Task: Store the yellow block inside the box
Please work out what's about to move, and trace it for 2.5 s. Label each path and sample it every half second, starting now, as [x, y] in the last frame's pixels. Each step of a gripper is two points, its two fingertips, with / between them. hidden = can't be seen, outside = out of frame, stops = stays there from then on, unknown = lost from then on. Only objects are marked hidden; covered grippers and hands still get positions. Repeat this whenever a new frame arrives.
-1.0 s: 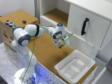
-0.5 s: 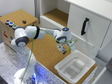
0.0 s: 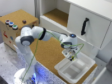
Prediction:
yellow block: [73, 58] [74, 62] [75, 63] stops
gripper: [75, 57]/[73, 55] [76, 60]/[74, 59] [78, 60]/[75, 58] [78, 53]/[72, 50] [73, 44]/[67, 41] [66, 38]/[59, 36]

